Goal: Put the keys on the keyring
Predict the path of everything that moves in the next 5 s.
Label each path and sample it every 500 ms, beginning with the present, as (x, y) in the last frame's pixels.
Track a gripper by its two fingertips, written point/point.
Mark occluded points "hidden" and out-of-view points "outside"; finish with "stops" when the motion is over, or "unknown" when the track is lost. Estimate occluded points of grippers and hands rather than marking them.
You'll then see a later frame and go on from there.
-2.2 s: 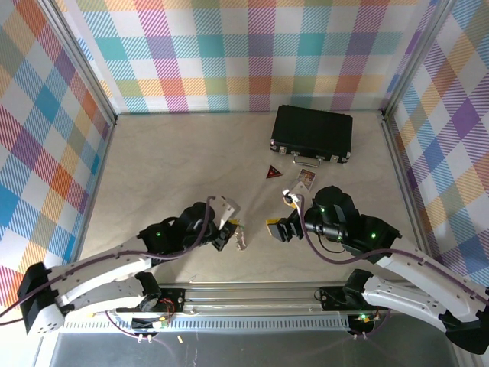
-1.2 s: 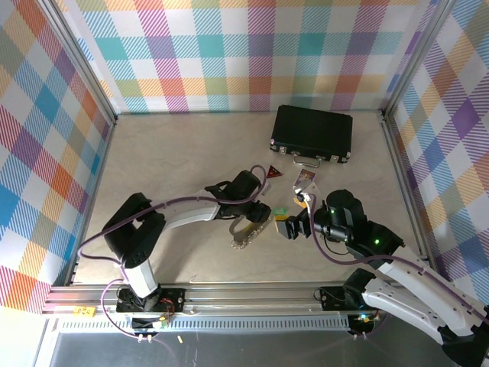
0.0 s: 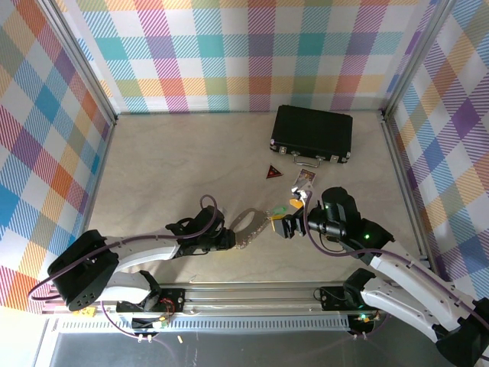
robot's left gripper: (226, 240)/(233, 239) (229, 241)/(233, 241) (232, 241)/(234, 241) (231, 239)/(232, 239) (236, 216)/(236, 216) (242, 209)/(242, 209) (247, 209)/(247, 209) (249, 207)/(249, 207) (248, 210)/(248, 211) (245, 213)/(245, 214) (247, 214)/(247, 215)
robot's right gripper: (273, 218)/(290, 202) (275, 217)/(292, 202) (275, 218)/(292, 202) (276, 218)/(294, 202) (273, 220)/(286, 203) (273, 211)/(278, 198) (262, 205)/(265, 199) (250, 222)/(252, 214) (261, 221)/(262, 210) (261, 224)/(262, 214) (256, 241)/(254, 231)

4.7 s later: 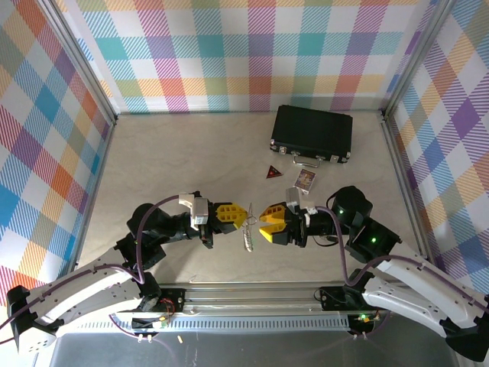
large metal keyring with green tag: (248, 228) (251, 222) (248, 228) (246, 233) (249, 228) (248, 236) (248, 236) (248, 233) (248, 231) (247, 239) (249, 235)
robot's left gripper: (246, 213)/(246, 214) (247, 215)/(247, 215) (246, 215)/(247, 216) (246, 214)/(246, 215) (246, 213)/(246, 213) (247, 216)/(247, 217) (247, 220)/(247, 221) (248, 221)/(248, 222) (247, 215)/(248, 224) (241, 215)/(243, 227) (241, 221)/(243, 233)
robot's right gripper: (260, 230)/(260, 220) (255, 252)/(252, 241) (256, 246)/(255, 217) (253, 240)/(253, 224) (254, 246)/(253, 227) (258, 231)/(259, 220) (253, 231)/(254, 220) (251, 229)/(252, 224) (251, 221)/(251, 221) (250, 231)/(250, 231) (252, 228)/(252, 227)

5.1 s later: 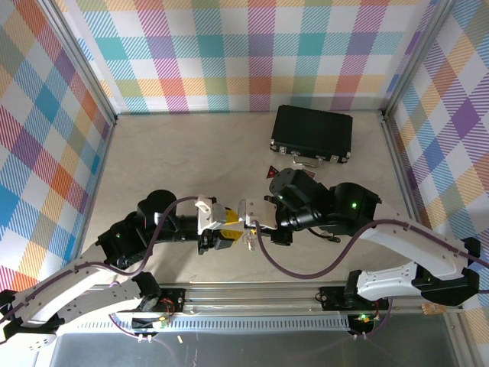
large metal keyring with green tag: (249, 232) (248, 235) (249, 237) (249, 239) (248, 237) (249, 239) (246, 237) (247, 235) (247, 243) (244, 240) (242, 234)
robot's left gripper: (241, 221)/(242, 234) (247, 220)/(249, 229) (247, 220)/(248, 228) (247, 220)/(248, 227) (248, 225)/(248, 225) (246, 223)/(246, 224) (245, 221)/(245, 222) (245, 222)/(245, 222) (246, 230)/(246, 230) (242, 227)/(242, 227) (244, 224)/(244, 225)
robot's right gripper: (253, 228)/(253, 227) (252, 228)/(252, 227) (252, 228)/(252, 227) (251, 227)/(251, 227) (252, 227)/(252, 227) (259, 235)/(261, 218) (253, 230)/(254, 219) (249, 226)/(250, 224) (250, 232)/(250, 231) (256, 238)/(259, 214) (298, 212)/(319, 209)

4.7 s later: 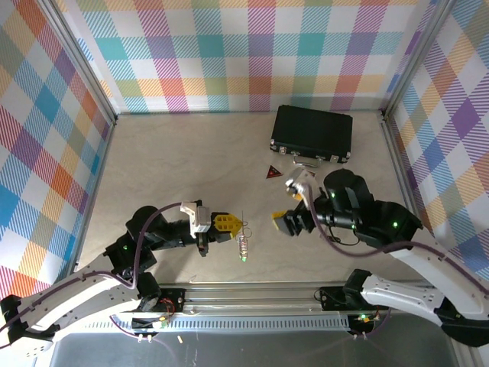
large metal keyring with green tag: (243, 238) (242, 230) (241, 224) (241, 227) (239, 228) stops
key with black tag: (329, 238) (329, 238) (329, 238) (328, 238) (314, 237) (294, 236) (291, 236) stops
robot's left gripper: (241, 223)/(241, 224) (244, 218)/(244, 218) (236, 210)/(237, 210) (236, 210)/(236, 210) (235, 210)/(236, 210) (235, 211)/(236, 211) (235, 212)/(235, 212) stops
robot's right gripper: (274, 215)/(288, 195) (301, 219)/(321, 221) (310, 223)/(328, 235) (311, 224)/(330, 237) (296, 226)/(315, 237) (278, 229)/(296, 234) (283, 226)/(293, 226) (284, 229)/(292, 229) (287, 235)/(293, 236) (289, 236)/(289, 236) (287, 235)/(287, 235)

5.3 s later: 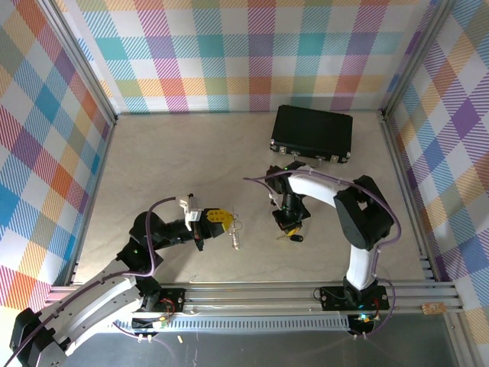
robot's right gripper: (290, 234)/(290, 234) (283, 234)/(292, 229) (285, 242)/(297, 240) (282, 233)/(290, 231) (285, 234)/(288, 233) (284, 225)/(284, 225) (284, 239)/(284, 238) (277, 238)/(283, 236) (280, 238)/(292, 236) (275, 236)/(288, 235) (277, 239)/(287, 237)

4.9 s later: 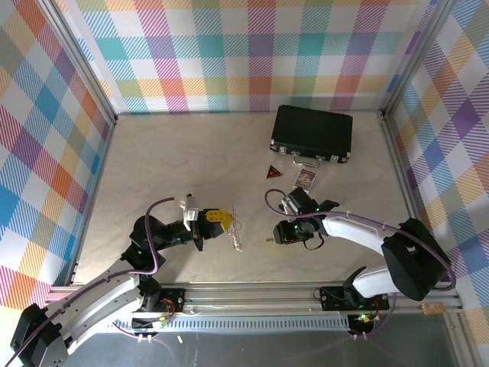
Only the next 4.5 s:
key with black tag: (282, 240) (282, 240) (277, 240) (278, 240) (282, 252) stops
robot's right gripper: (277, 239)/(288, 237) (279, 243)/(286, 241) (277, 242)/(280, 241) (278, 239)/(279, 238) (283, 258)/(284, 258) (279, 257)/(284, 255) (279, 251)/(294, 249) (277, 250)/(288, 249) (281, 251)/(288, 251) (280, 253)/(286, 252)

